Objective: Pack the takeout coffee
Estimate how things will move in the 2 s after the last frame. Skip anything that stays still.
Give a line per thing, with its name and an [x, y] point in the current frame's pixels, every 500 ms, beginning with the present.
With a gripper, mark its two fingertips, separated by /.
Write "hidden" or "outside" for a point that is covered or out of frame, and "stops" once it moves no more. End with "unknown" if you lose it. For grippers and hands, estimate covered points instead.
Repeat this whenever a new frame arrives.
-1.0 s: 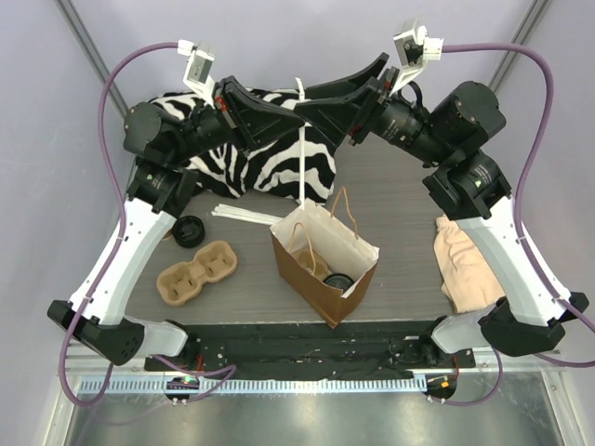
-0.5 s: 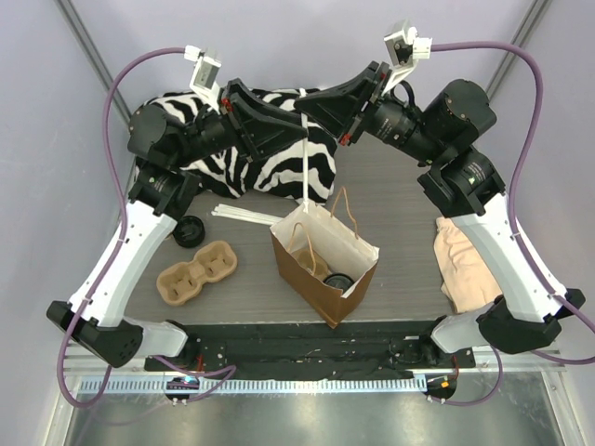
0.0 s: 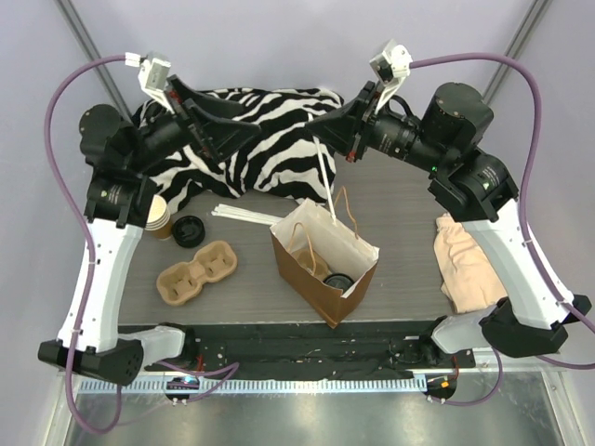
white wrapped straw: [323, 168] [328, 227] [319, 243] [314, 253] [309, 266]
robot's left gripper: [244, 107]/[260, 126] [232, 130]/[250, 147] [232, 141]/[250, 156] [233, 146]/[251, 160] [232, 148]/[250, 160]
robot's right gripper: [307, 123]/[307, 123] [305, 182]/[305, 182] [298, 204]/[298, 204] [302, 216]/[302, 215] [297, 202]/[306, 195]

